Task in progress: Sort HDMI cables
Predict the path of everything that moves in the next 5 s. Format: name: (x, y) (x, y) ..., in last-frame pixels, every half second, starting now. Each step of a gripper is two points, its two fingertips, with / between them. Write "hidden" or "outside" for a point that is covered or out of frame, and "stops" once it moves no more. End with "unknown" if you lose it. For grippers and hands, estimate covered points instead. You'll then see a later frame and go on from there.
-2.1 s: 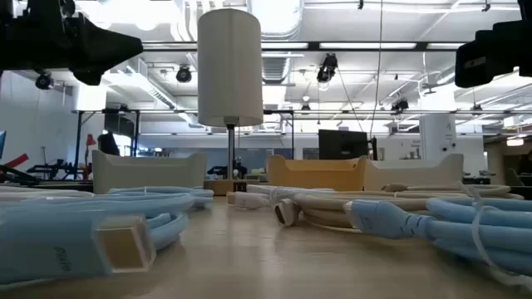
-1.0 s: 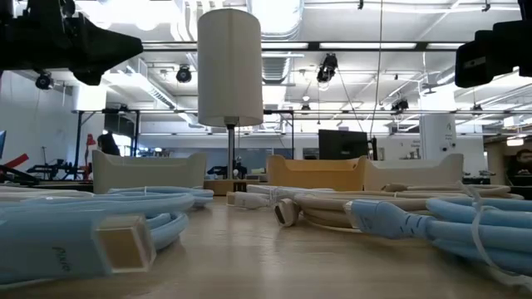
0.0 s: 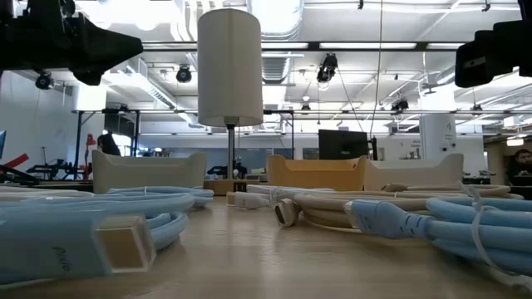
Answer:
robot's left gripper: (141, 52)/(140, 48) (141, 52)/(140, 48) (141, 52)/(140, 48) (141, 52)/(140, 48) (141, 49)/(139, 45) (143, 15)/(143, 11) (153, 23)/(154, 15) (167, 25)/(160, 11) (168, 28)/(155, 12) (162, 45)/(148, 30) (151, 96)/(138, 86)
robot's right gripper: (495, 32)/(479, 38) (494, 32)/(480, 38) (495, 31)/(480, 37) outside outside/(452, 1) outside outside outside outside/(370, 13) (323, 33)/(317, 45) (309, 71)/(304, 80)

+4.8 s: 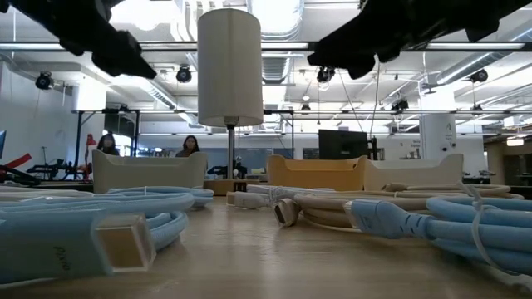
beige coiled HDMI cable: (451, 193) (451, 193) (451, 193) (451, 193) (449, 193) (446, 193) (442, 193) (423, 176) (394, 147) (375, 124) (397, 120)
robot's left gripper: (154, 72)/(141, 59) (149, 118)/(136, 112) (151, 123)/(139, 120) (153, 123)/(142, 120) stops
robot's right gripper: (313, 54)/(308, 64) (323, 99)/(319, 105) (372, 140)/(370, 144) (421, 173)/(426, 176) (420, 178)/(428, 180) (421, 194)/(429, 196) (431, 209)/(435, 209) (407, 176)/(407, 176) (369, 131)/(369, 131) (368, 119)/(368, 120) (378, 91)/(379, 90)

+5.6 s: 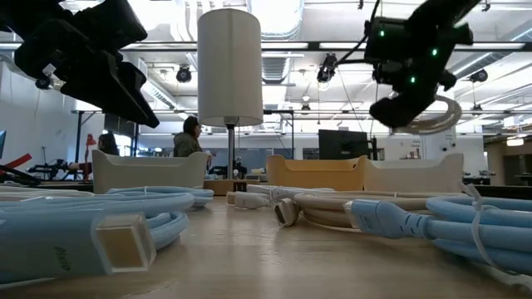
beige coiled HDMI cable: (424, 115) (421, 134) (419, 154) (417, 162) (415, 168) stops
beige coiled HDMI cable: (372, 211) (372, 211) (372, 211) (372, 211) (372, 211) (372, 211) (372, 211) (372, 211) (377, 211) (381, 209) (385, 154)
robot's left gripper: (157, 119)/(146, 117) (158, 117)/(148, 115) (159, 117)/(149, 115) (159, 117)/(149, 115) (159, 117)/(149, 115) (159, 117)/(149, 115) (159, 117)/(149, 115) (175, 96)/(166, 90) (175, 93)/(165, 84) stops
robot's right gripper: (399, 127)/(400, 126) (403, 158)/(404, 158) (399, 165)/(400, 165) (401, 169)/(404, 168) (396, 171)/(403, 169) (373, 148)/(379, 147) (365, 126)/(367, 131) (367, 118)/(366, 129) (359, 193)/(361, 195) (378, 211)/(378, 209) (378, 141)/(378, 141)

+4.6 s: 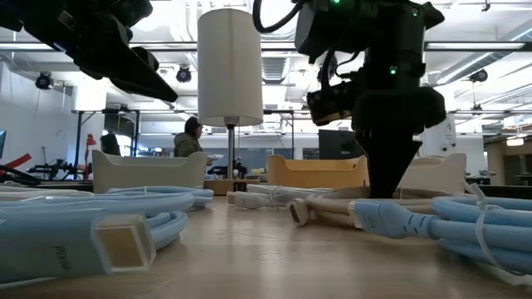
beige coiled HDMI cable: (382, 208) (385, 146) (386, 109) (409, 132) (418, 151) (422, 158) stops
robot's left gripper: (175, 93)/(165, 85) (175, 94)/(165, 86) (175, 94)/(165, 86) (177, 94)/(169, 87) (177, 94)/(169, 87) (177, 94)/(169, 87) (177, 94)/(169, 87) (177, 94)/(169, 87) (178, 92)/(170, 86) (183, 88)/(176, 82) (184, 86)/(177, 80)
robot's right gripper: (379, 205)/(378, 204) (378, 126)/(378, 125) (392, 96)/(393, 94) (424, 113)/(426, 111) (424, 132)/(426, 130) (430, 143)/(434, 138) (418, 144)/(426, 136) (384, 127)/(391, 125) (432, 112)/(432, 118) outside outside

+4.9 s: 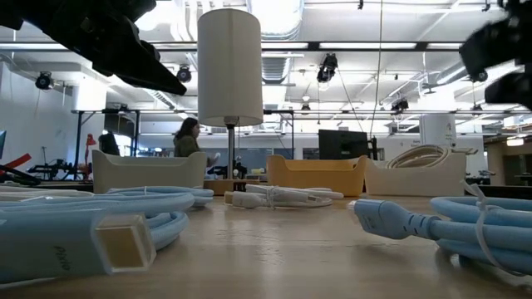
beige coiled HDMI cable: hidden hidden (522, 200) (480, 166) (456, 155) (435, 149) (415, 144) (415, 153) stops
robot's right gripper: outside outside outside (471, 158)/(471, 156) (423, 92)/(424, 91) (437, 104)/(439, 103) (432, 128)/(435, 127) (429, 146)/(434, 142) (425, 135)/(434, 131) (421, 117)/(430, 115) (365, 117)/(371, 117)

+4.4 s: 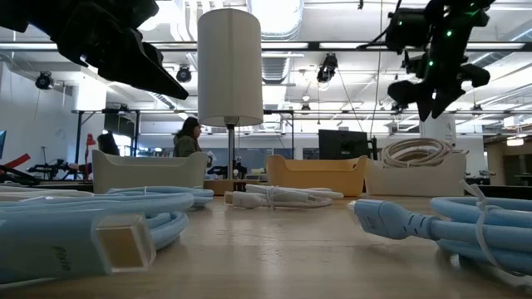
white coiled HDMI cable: (35, 198) (35, 198) (35, 198) (35, 198) (35, 197) (42, 186) (80, 138) (112, 120) (141, 121) (157, 129) (156, 144)
blue coiled HDMI cable: (160, 198) (160, 198) (160, 198) (160, 198) (160, 198) (162, 198) (175, 198) (180, 198) stops
robot's left gripper: (186, 91)/(180, 88) (185, 92)/(180, 87) (156, 122)/(148, 111) (83, 161)/(81, 146) (54, 206)/(51, 199) (53, 221)/(51, 221) (90, 155)/(90, 155) (153, 87)/(153, 87) (161, 129)/(161, 130) (177, 142)/(177, 142) (169, 169)/(169, 170)
robot's right gripper: (423, 120)/(432, 117) (378, 117)/(384, 117) (352, 146)/(356, 147) (342, 165)/(346, 165) (332, 158)/(335, 158) (332, 157)/(334, 158) (327, 154)/(330, 155) stops

